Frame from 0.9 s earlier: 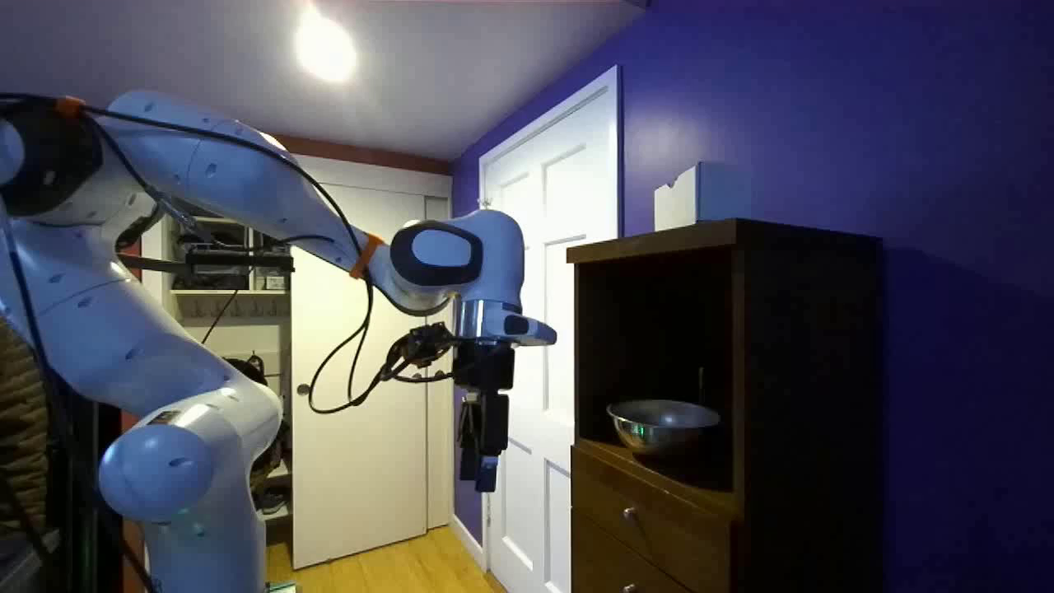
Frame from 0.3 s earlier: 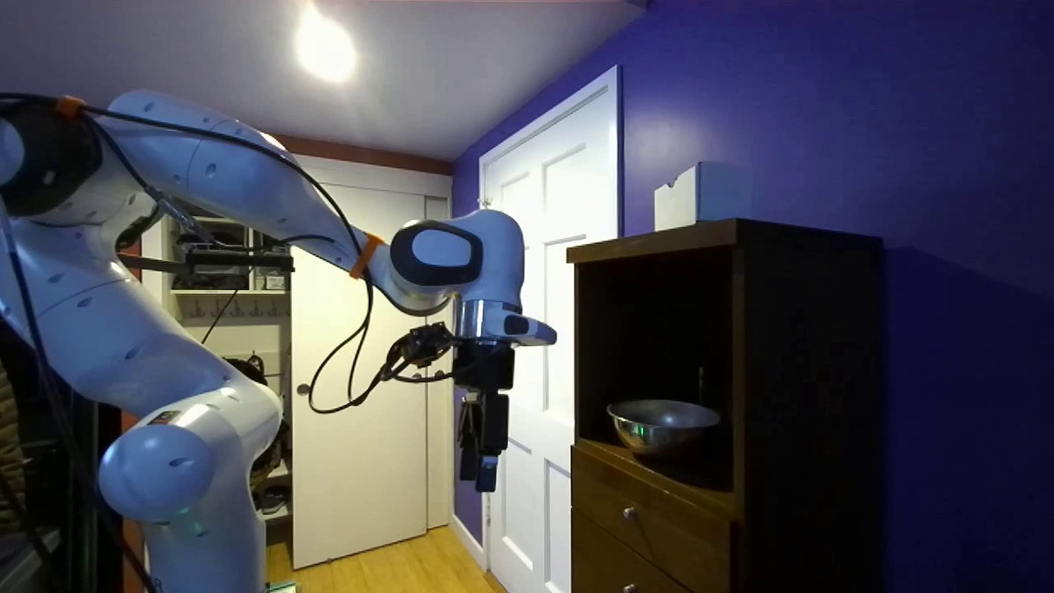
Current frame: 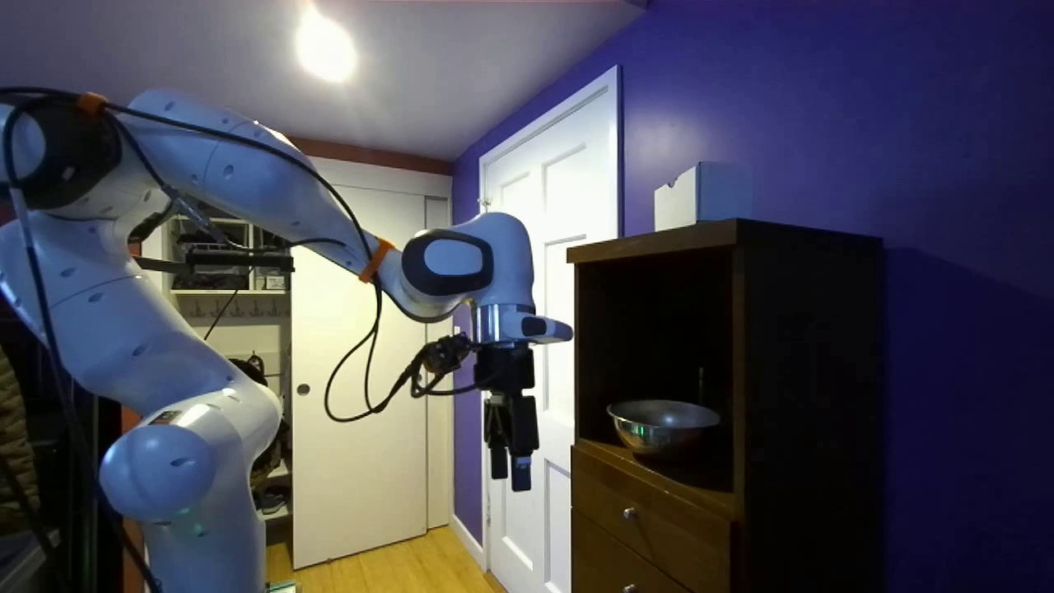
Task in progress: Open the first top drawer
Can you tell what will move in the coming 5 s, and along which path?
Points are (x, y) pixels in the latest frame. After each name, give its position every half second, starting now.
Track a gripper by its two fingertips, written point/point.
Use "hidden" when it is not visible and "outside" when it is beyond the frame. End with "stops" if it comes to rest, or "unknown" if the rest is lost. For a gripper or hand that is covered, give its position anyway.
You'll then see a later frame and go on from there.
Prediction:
dark wooden drawer with silver knob: (646, 524) (646, 524) (646, 524) (646, 524) (646, 524) (646, 524) (646, 524) (646, 524) (646, 524) (630, 528) (623, 530)
gripper: (522, 489)/(502, 479) (577, 493)/(561, 472) (589, 495)/(576, 473) (629, 521)/(612, 492) (636, 514)/(606, 489) (629, 538)/(611, 523) (641, 533)/(618, 516) (635, 517)/(625, 511) (630, 516)/(625, 512) (599, 522)/(590, 516) (606, 474)/(584, 457)

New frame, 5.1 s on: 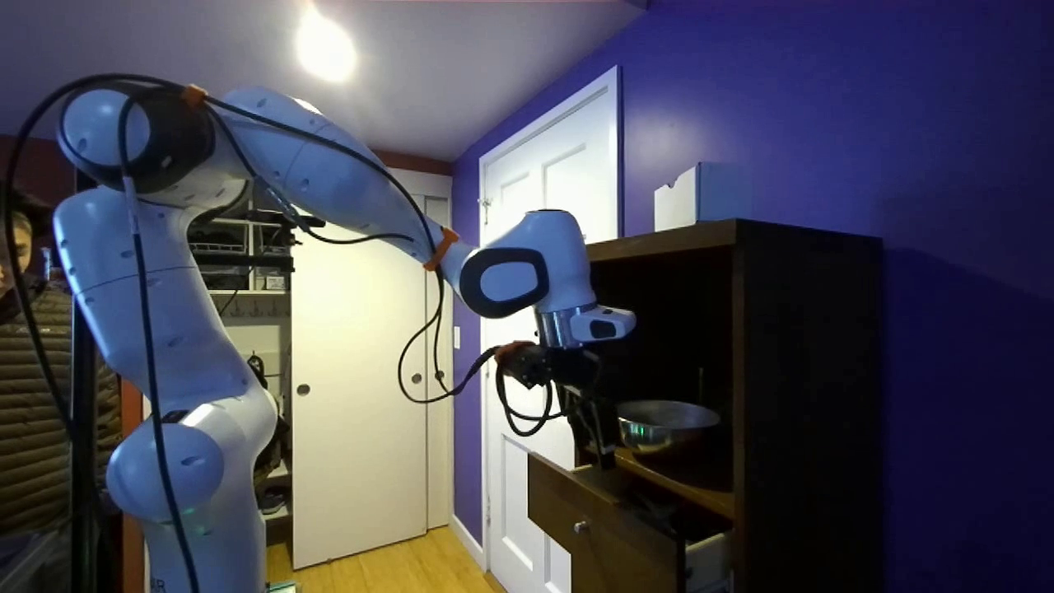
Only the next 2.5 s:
dark wooden drawer with silver knob: (622, 530) (622, 530) (619, 531) (606, 535) (594, 537) (591, 537)
gripper: (608, 468)/(585, 449) (608, 462)/(580, 441) (596, 494)/(568, 468) (556, 508)/(531, 478) (526, 503)/(503, 472) (543, 481)/(518, 453)

